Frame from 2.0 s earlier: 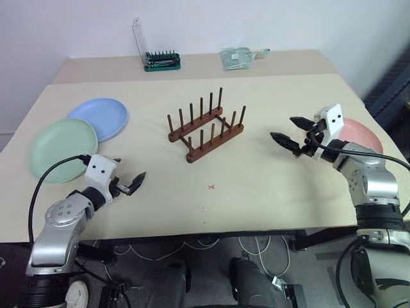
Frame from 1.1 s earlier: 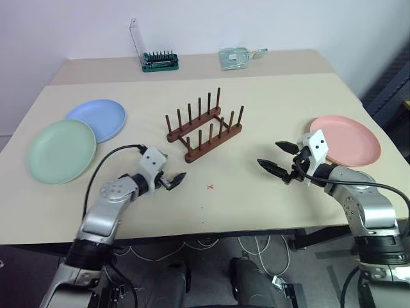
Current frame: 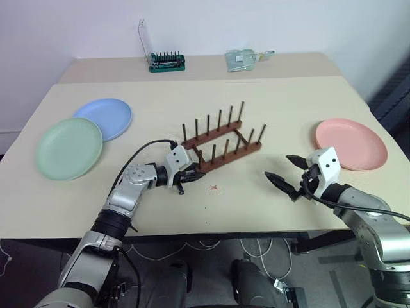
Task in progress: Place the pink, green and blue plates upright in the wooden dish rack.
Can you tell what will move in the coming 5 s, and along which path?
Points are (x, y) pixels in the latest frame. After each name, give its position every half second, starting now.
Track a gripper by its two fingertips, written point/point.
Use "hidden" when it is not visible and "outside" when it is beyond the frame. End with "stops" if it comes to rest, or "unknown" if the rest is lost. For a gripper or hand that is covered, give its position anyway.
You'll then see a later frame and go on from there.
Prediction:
wooden dish rack: (222, 141) (238, 152) (238, 153) (238, 153) (231, 138) (233, 137) (232, 136) (232, 136) (236, 137) (234, 137) (232, 136)
pink plate: (351, 144) (347, 142) (347, 142) (347, 142) (345, 142) (349, 143) (348, 143) (361, 140) (285, 49) (269, 79) (269, 97)
left gripper: (199, 165)/(206, 173) (206, 167)/(211, 182) (186, 181)/(190, 191) (211, 185)/(214, 187) (205, 163)/(207, 166) (208, 161)/(209, 163) (228, 173)/(231, 175) (227, 173)/(229, 176) (225, 173)/(227, 175) (223, 173)/(225, 176) (221, 172)/(223, 174)
right gripper: (286, 156)/(265, 172) (290, 165)/(268, 180) (283, 171)/(274, 179) (274, 175)/(272, 177) (266, 156)/(263, 158) (296, 147)/(287, 155) (324, 154)/(322, 162) (338, 150)/(336, 154) (283, 72)/(279, 73) (274, 86)/(270, 87) (283, 89)/(276, 90)

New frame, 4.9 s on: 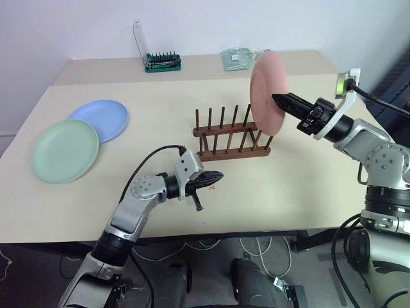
wooden dish rack: (232, 136) (232, 136) (229, 135) (226, 133) stops
pink plate: (268, 93) (269, 112) (266, 112) (263, 112) stops
green plate: (65, 151) (65, 151) (64, 151) (63, 151) (66, 149) (73, 144) (74, 120) (152, 71) (188, 70) (188, 71) (210, 74)
left gripper: (221, 173)/(224, 175) (220, 169)/(222, 171) (141, 163)/(149, 159) (62, 158)/(75, 147) (29, 167)/(40, 155) (41, 166)/(48, 162) (49, 146)/(52, 149) (113, 77)/(115, 81) (147, 69)/(149, 73) (149, 58)/(148, 70) (153, 93)/(161, 104)
right gripper: (275, 94)/(272, 96) (312, 68)/(296, 69) (270, 85)/(258, 98) (229, 103)/(220, 127) (211, 110)/(203, 138) (211, 111)/(203, 139) (210, 112)/(202, 140) (192, 99)/(189, 136) (191, 96)/(191, 122) (190, 108)/(192, 113) (208, 95)/(208, 98)

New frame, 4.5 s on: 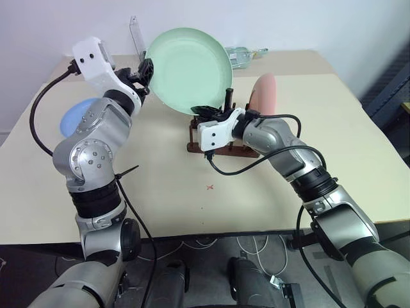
green plate: (188, 71) (210, 74) (232, 78) (238, 83) (234, 90) (231, 99) (229, 105) (229, 110) stops
blue plate: (92, 121) (92, 121) (92, 121) (92, 121) (92, 121) (92, 121) (92, 121) (92, 121) (98, 113) (104, 106) (151, 64)
left gripper: (149, 58)/(148, 70) (153, 93)/(161, 104) (158, 127)/(173, 139) (161, 141)/(179, 153) (163, 142)/(181, 154) (165, 144)/(183, 156) (148, 135)/(171, 145) (111, 119)/(140, 121) (98, 120)/(115, 122) (84, 120)/(89, 124) (116, 77)/(119, 81)
right gripper: (190, 108)/(192, 113) (208, 95)/(208, 98) (227, 82)/(224, 84) (233, 79)/(229, 80) (229, 85)/(226, 85) (227, 90)/(224, 91) (229, 67)/(213, 81) (220, 51)/(197, 80) (213, 58)/(192, 88) (206, 65)/(187, 96) (185, 91)/(179, 122)

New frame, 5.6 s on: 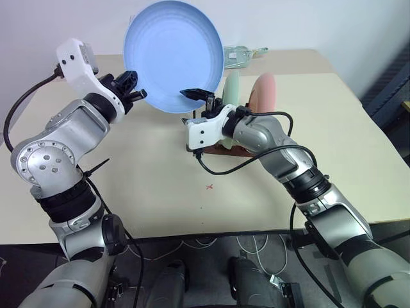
blue plate: (174, 57) (171, 52) (157, 47) (180, 42) (190, 62) (189, 80) (181, 85) (189, 92) (190, 110) (192, 108) (195, 108)
left gripper: (135, 71)/(136, 75) (127, 58)/(126, 67) (88, 54)/(78, 63) (84, 110)/(109, 108) (126, 146)/(147, 153) (136, 152)/(156, 161) (140, 153)/(160, 162) stops
right gripper: (179, 92)/(181, 119) (174, 97)/(177, 109) (160, 92)/(160, 97) (170, 64)/(165, 68) (181, 55)/(177, 55) (181, 68)/(178, 69) (174, 69)/(170, 70) (182, 73)/(179, 74) (179, 67)/(170, 67) (190, 49)/(157, 55) (233, 79)/(203, 89)

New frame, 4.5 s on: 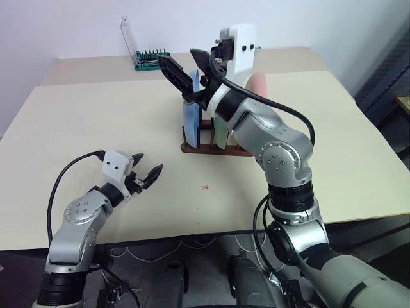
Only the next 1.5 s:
right gripper: (190, 49)/(157, 55) (233, 79)/(203, 89) (275, 109)/(250, 123) (308, 133)/(286, 151)

